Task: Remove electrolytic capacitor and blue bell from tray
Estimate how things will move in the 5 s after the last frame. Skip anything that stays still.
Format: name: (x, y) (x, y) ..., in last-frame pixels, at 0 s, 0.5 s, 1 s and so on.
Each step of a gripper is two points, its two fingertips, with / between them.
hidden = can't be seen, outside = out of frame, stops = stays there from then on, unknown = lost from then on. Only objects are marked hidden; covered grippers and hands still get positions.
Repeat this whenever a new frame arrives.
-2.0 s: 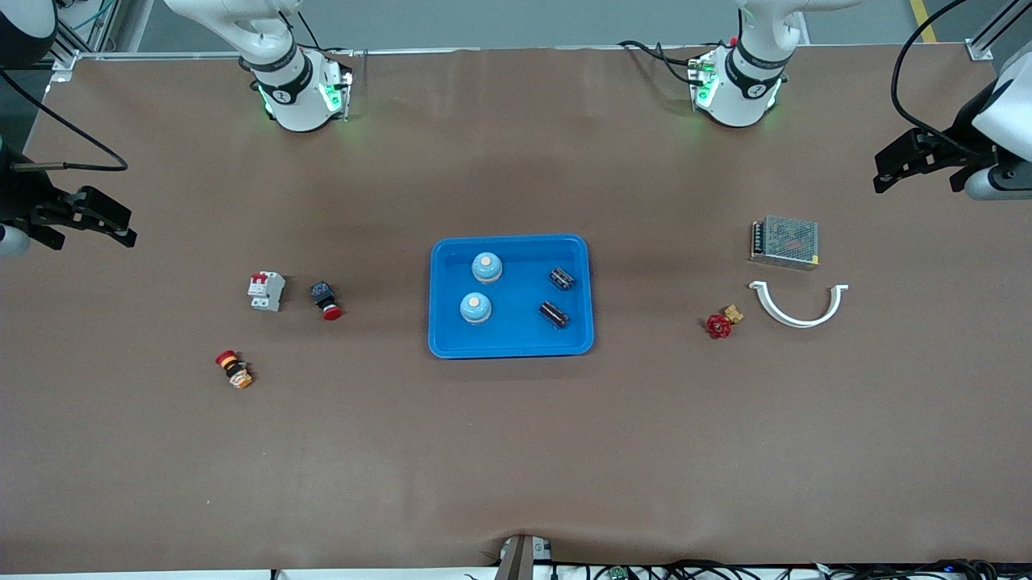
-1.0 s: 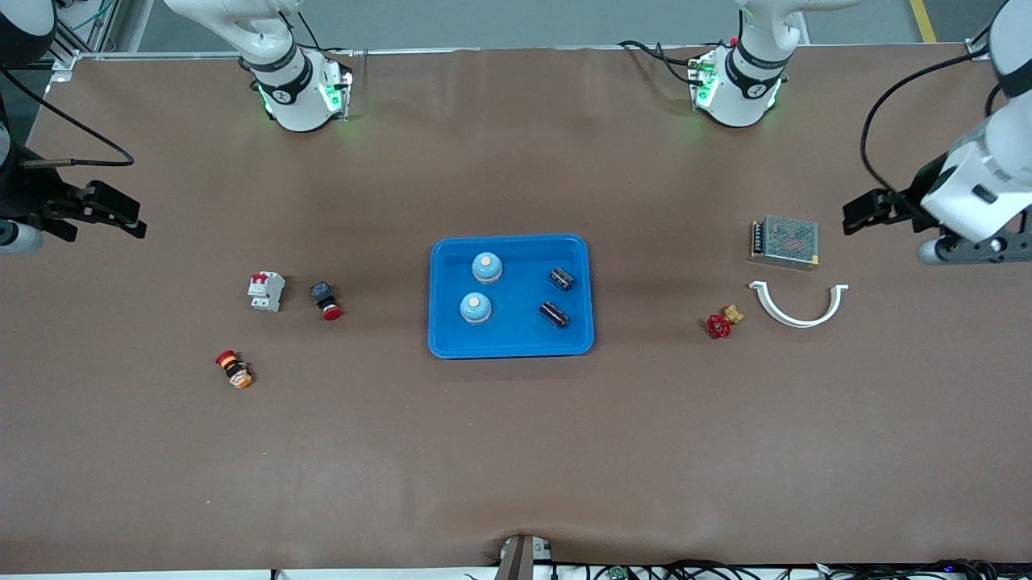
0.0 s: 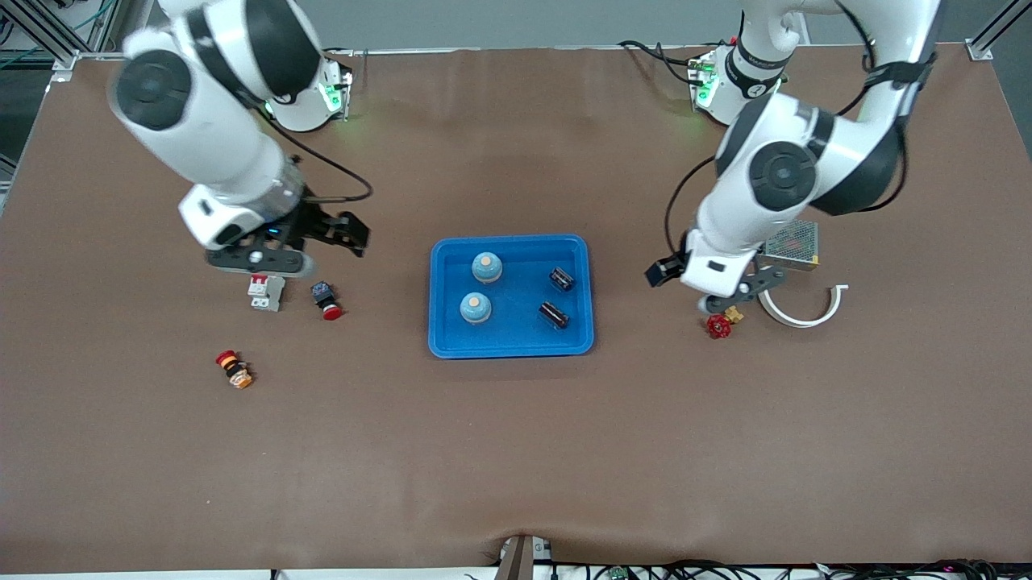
light blue bell: (476, 308) (476, 308) (476, 308) (476, 308) (476, 308) (476, 308) (476, 308) (476, 308) hidden hidden (200, 311)
robot's left gripper: (660, 281)/(704, 261) (599, 285)/(631, 262) (566, 292)/(591, 269) (555, 290)/(575, 269) (553, 291)/(569, 273) (553, 291)/(562, 281) (583, 297)/(594, 286) (684, 300)/(698, 290) (772, 303)/(787, 296) (827, 294)/(843, 291) (809, 298)/(825, 296)
robot's right gripper: (303, 247)/(358, 250) (389, 267)/(436, 272) (432, 283)/(476, 290) (444, 295)/(486, 301) (451, 304)/(492, 308) (455, 306)/(494, 310) (463, 309)/(492, 312) (461, 311)/(490, 314) (401, 297)/(436, 298) (271, 309)/(310, 301) (173, 315)/(210, 300)

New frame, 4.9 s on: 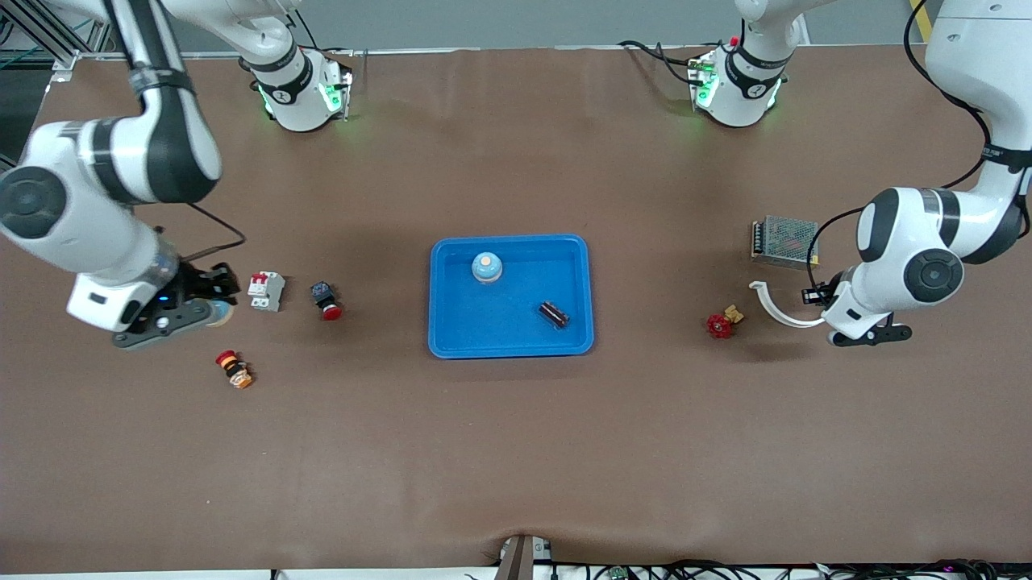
light blue bell: (214, 311) (153, 309) (154, 311) (155, 312) (166, 311) (176, 309) (183, 309) (190, 309) stops
robot's left gripper: (813, 298)/(829, 296) (804, 298)/(819, 296) (794, 296)/(809, 295) (793, 297)/(809, 296) (785, 301)/(827, 298) (769, 311)/(814, 305) (720, 324)/(762, 311) (651, 330)/(688, 308) (584, 323)/(615, 300) (556, 327)/(580, 303) (546, 323)/(565, 304)
robot's right gripper: (195, 314)/(232, 301) (136, 317)/(171, 299) (131, 320)/(162, 300) (143, 322)/(170, 302) (160, 320)/(184, 300) (168, 317)/(192, 298) (172, 318)/(196, 299) (179, 319)/(203, 301) (179, 321)/(206, 300) (167, 334)/(200, 305) (115, 333)/(157, 299)

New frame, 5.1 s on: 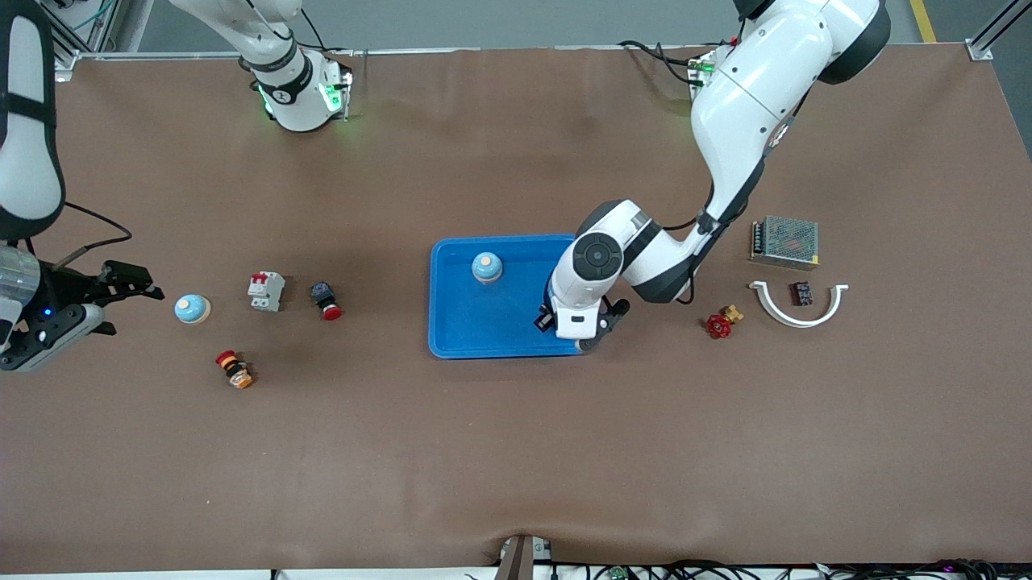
black electrolytic capacitor: (553, 314) (571, 322) (590, 330) (618, 338) (698, 345) (778, 352) (791, 356) (792, 355) (795, 354) (799, 353) (804, 349)
robot's left gripper: (546, 324)/(564, 305) (549, 322)/(558, 313) (557, 336)/(566, 326) (621, 342)/(633, 332) (698, 347)/(711, 339) (776, 350)/(790, 344) (794, 354)/(808, 349) (799, 352)/(812, 348) (801, 352)/(814, 348) (790, 358)/(828, 347) (795, 374)/(840, 359)
robot's right gripper: (117, 328)/(161, 296) (193, 300)/(247, 281) (327, 267)/(383, 264) (408, 253)/(458, 256) (444, 247)/(491, 250) (458, 259)/(503, 261) (464, 264)/(506, 265) (462, 271)/(503, 271) (463, 271)/(503, 271) stops

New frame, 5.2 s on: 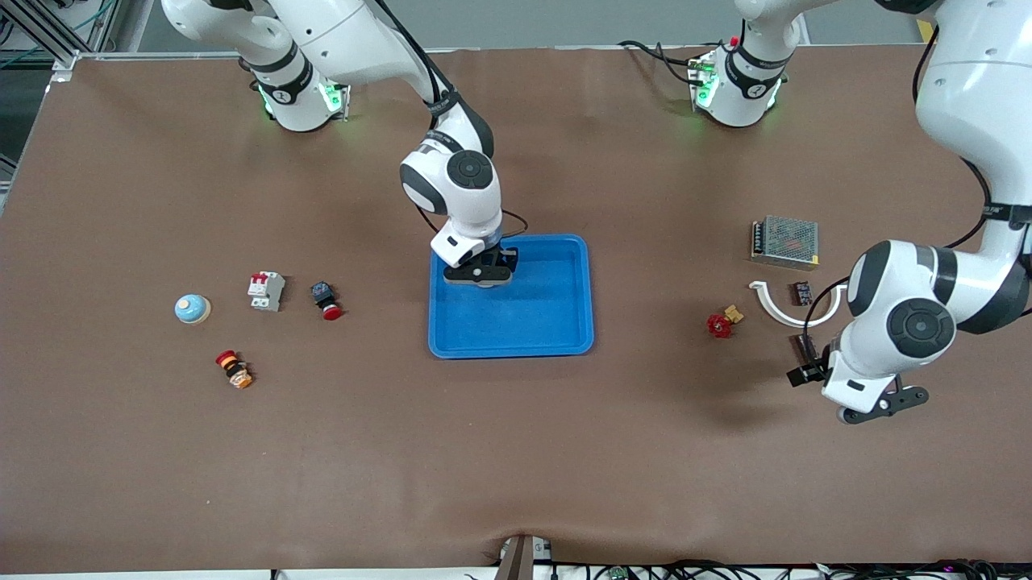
light blue bell: (487, 271) hidden hidden hidden (292, 358) stops
robot's left gripper: (801, 378)/(847, 363) (821, 370)/(875, 355) (850, 337)/(912, 324) (880, 274)/(945, 266) (868, 224)/(937, 217) (871, 216)/(940, 209) (859, 206)/(926, 201) stops
robot's right gripper: (471, 277)/(499, 277) (418, 294)/(451, 292) (315, 343)/(348, 331) (269, 365)/(299, 349) (279, 369)/(307, 353) (279, 372)/(307, 355) (272, 367)/(313, 348) (199, 339)/(251, 324) (118, 295)/(179, 283) (64, 252)/(129, 244) (44, 247)/(114, 240)

